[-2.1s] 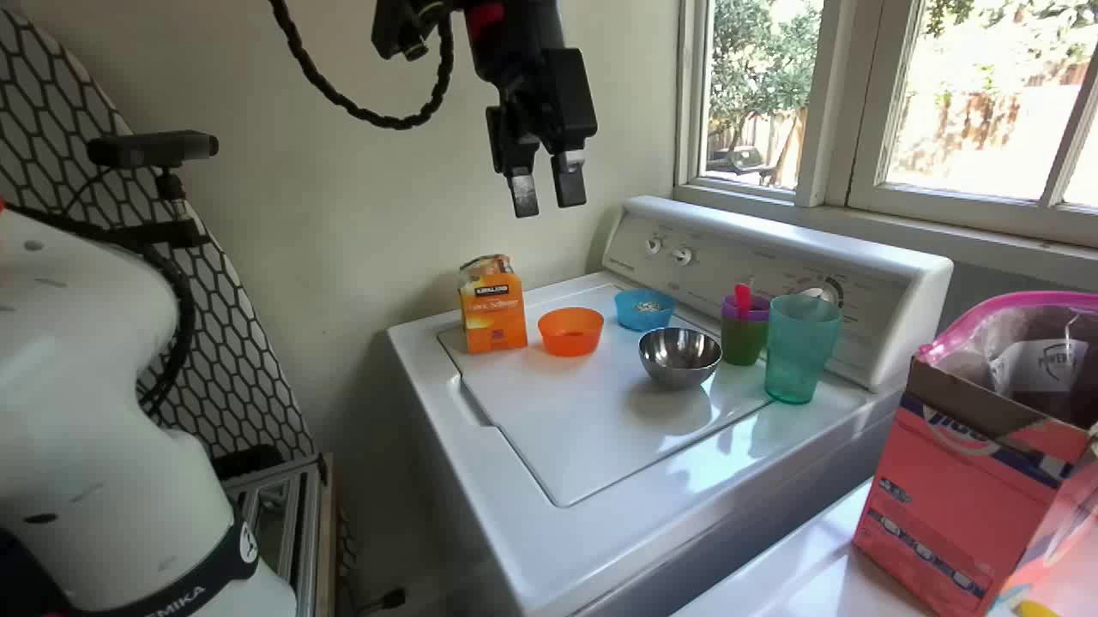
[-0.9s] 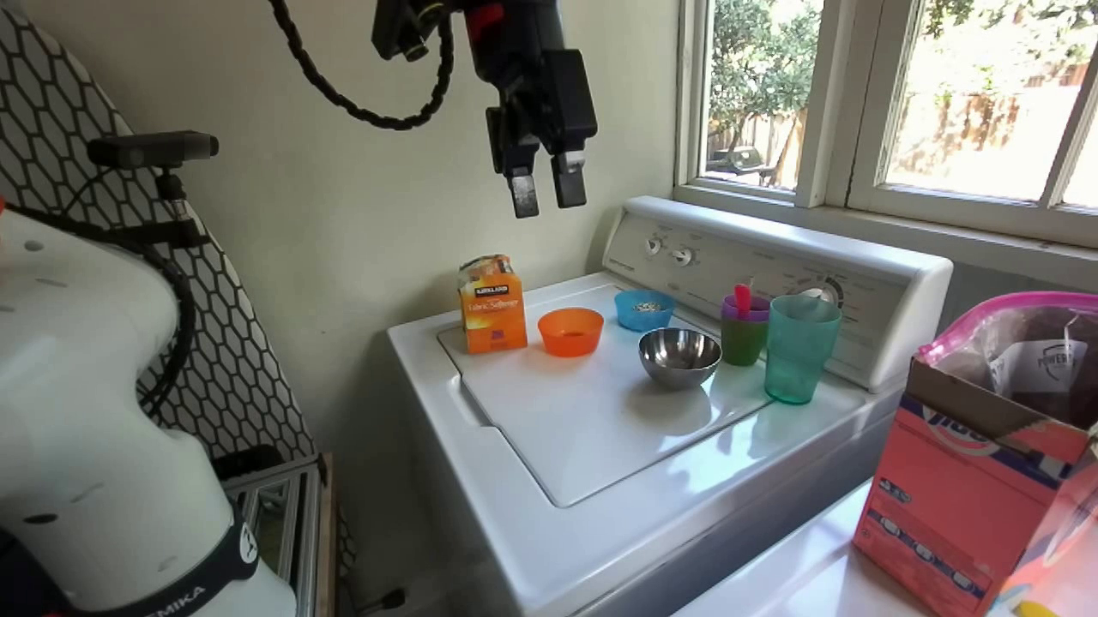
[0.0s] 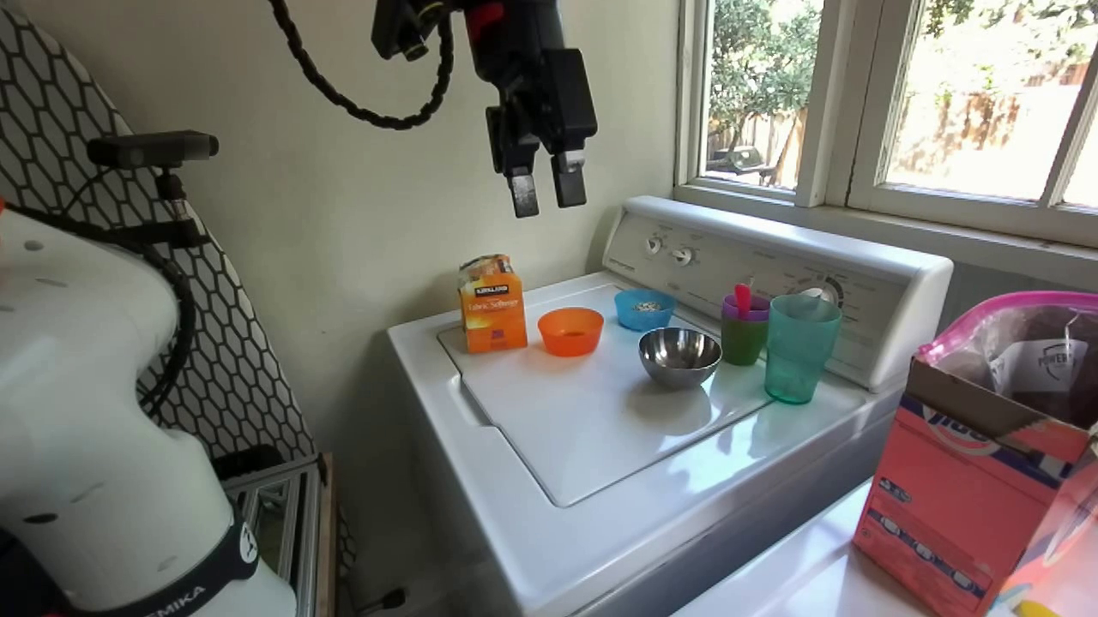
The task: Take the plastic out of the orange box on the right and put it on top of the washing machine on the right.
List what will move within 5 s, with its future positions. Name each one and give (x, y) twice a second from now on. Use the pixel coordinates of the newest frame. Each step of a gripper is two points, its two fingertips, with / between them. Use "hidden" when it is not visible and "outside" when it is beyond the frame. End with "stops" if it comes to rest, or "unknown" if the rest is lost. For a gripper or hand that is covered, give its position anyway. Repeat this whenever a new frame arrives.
gripper: (573, 207)/(530, 218) (582, 206)/(543, 213) (680, 190)/(629, 196) (809, 169)/(736, 181) (976, 163)/(865, 184) (1051, 202)/(917, 222) (1062, 222)/(927, 240) (1066, 295)/(932, 299) (1083, 318)/(941, 319) (1086, 311)/(940, 314) (1059, 304)/(916, 308)

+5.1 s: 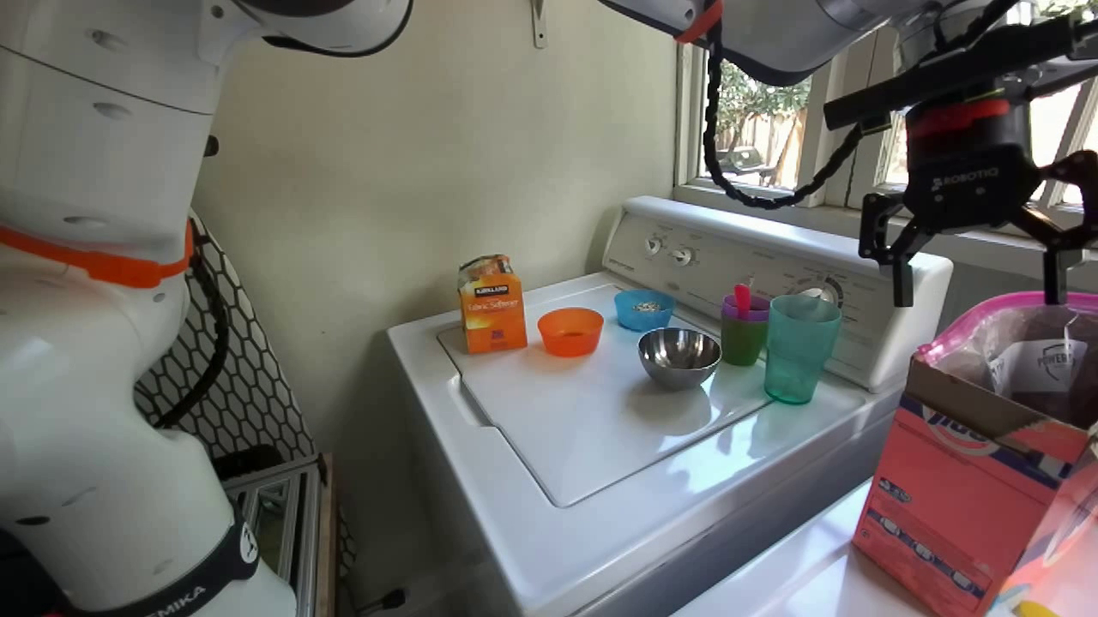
clear Ziploc bag with pink seal: (1004, 422) (1004, 422) (1004, 422) (1005, 422) (1006, 422) (1009, 416) (1015, 401) (1021, 386) (1030, 308) (1042, 198) (1053, 89)
gripper: (1053, 305)/(911, 309) (1096, 318)/(942, 319) outside/(975, 321) outside/(1006, 331) outside/(997, 354) outside/(1027, 371) (1053, 374)/(1050, 374) (1050, 329)/(1047, 329) (1090, 228)/(1087, 228) outside outside

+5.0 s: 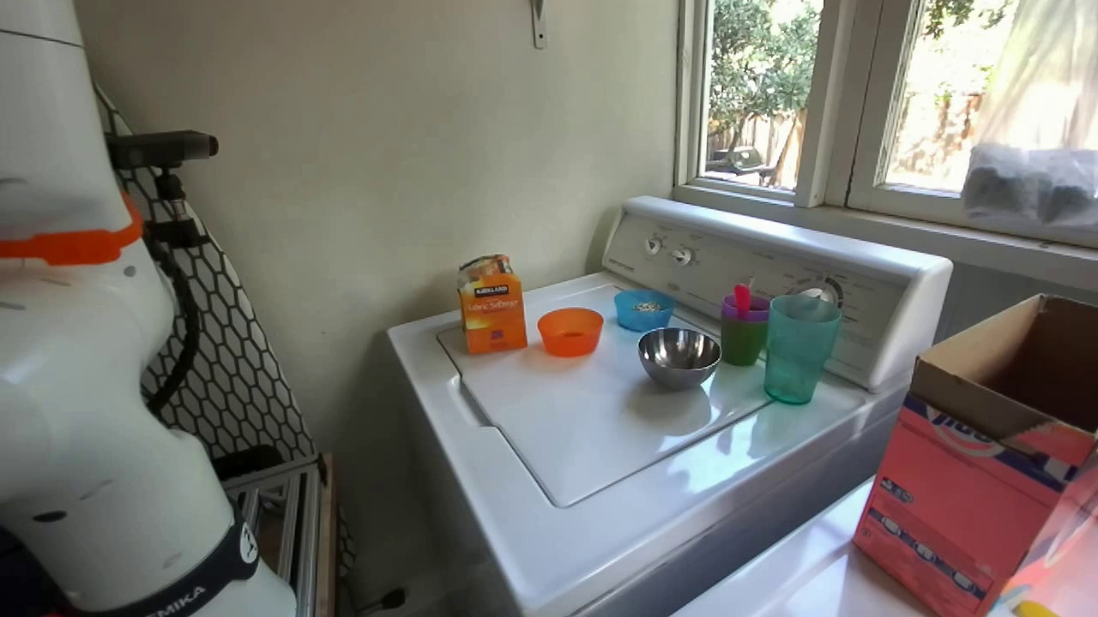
clear Ziploc bag with pink seal: (1053, 89) (944, 141) (821, 208) (779, 244) (797, 345) (849, 408) (913, 435) (954, 449) (948, 466) (954, 479) (957, 500)
gripper: outside outside (816, 33)/(818, 32) (710, 101)/(713, 101) (723, 263)/(725, 263) (803, 305)/(806, 305) (846, 294)/(849, 294) (941, 308)/(945, 308) (990, 349)/(994, 349) (988, 367)/(991, 368) (972, 407)/(975, 408)

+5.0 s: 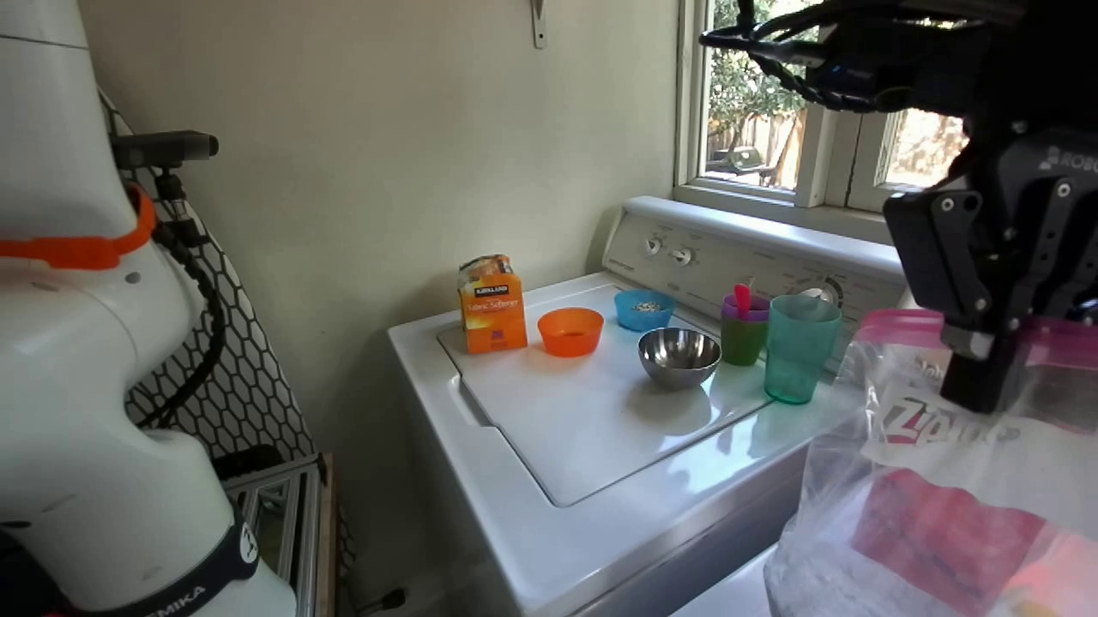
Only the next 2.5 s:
clear Ziploc bag with pink seal: (957, 500) (947, 528) (971, 528) (983, 545) (980, 553) (975, 558)
gripper: (972, 407)/(975, 408) (963, 463)/(966, 464) (982, 465)/(986, 466) (995, 491)/(999, 492) (1039, 529)/(1042, 530) (1004, 525)/(1093, 550)

